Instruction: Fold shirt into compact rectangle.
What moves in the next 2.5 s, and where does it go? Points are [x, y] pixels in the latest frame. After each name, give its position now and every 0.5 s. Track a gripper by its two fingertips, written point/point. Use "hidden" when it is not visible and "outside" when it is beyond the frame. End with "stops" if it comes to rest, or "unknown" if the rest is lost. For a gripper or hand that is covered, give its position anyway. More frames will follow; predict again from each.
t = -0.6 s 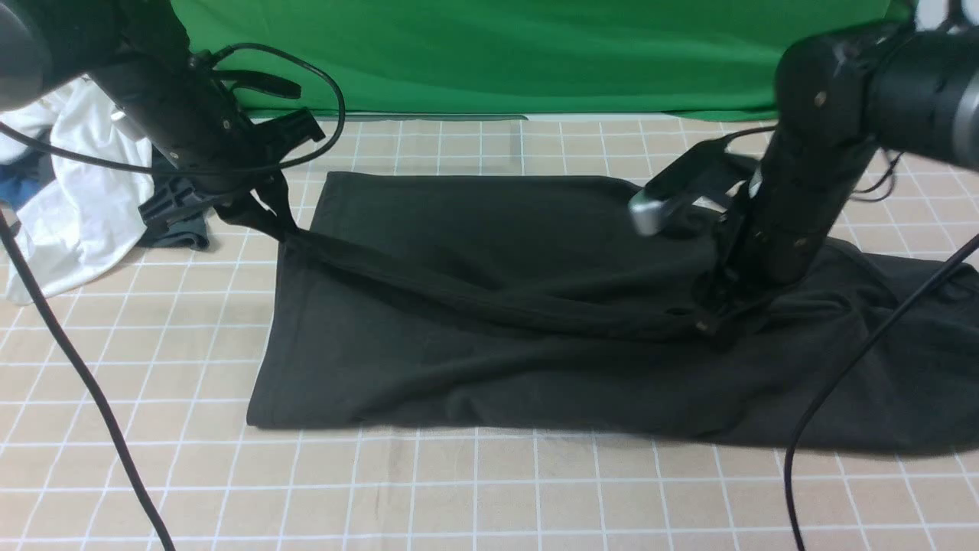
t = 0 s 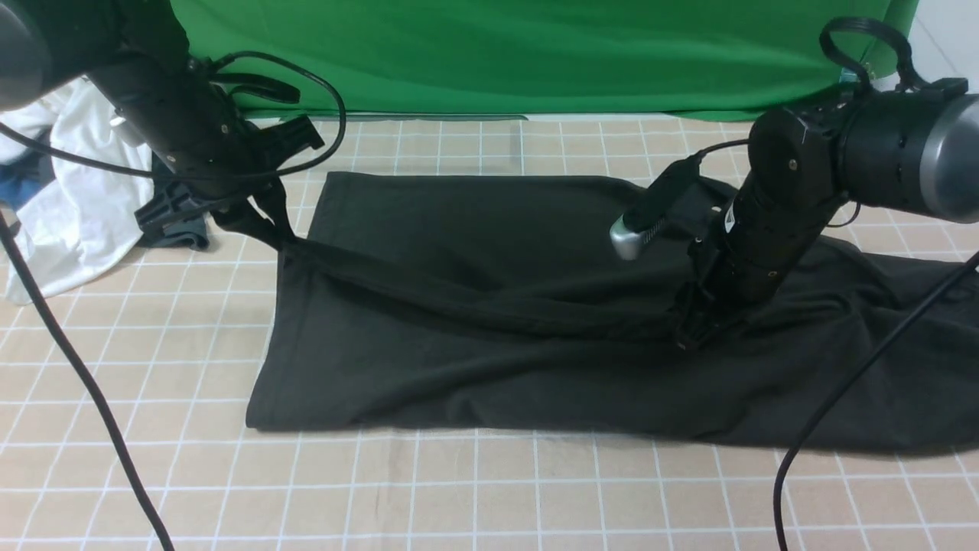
dark gray shirt: [600, 317] [593, 285] [590, 267] [595, 272] [603, 277] [603, 277]
robot's left gripper: [281, 237]/[282, 236] [290, 167]/[291, 166] [293, 121]/[294, 120] [297, 104]/[302, 99] [312, 131]/[335, 112] [420, 201]/[421, 200]
robot's right gripper: [690, 338]/[715, 308] [695, 211]/[701, 205] [679, 155]/[685, 149] [648, 170]/[658, 162] [651, 138]/[677, 121] [624, 191]/[627, 190]

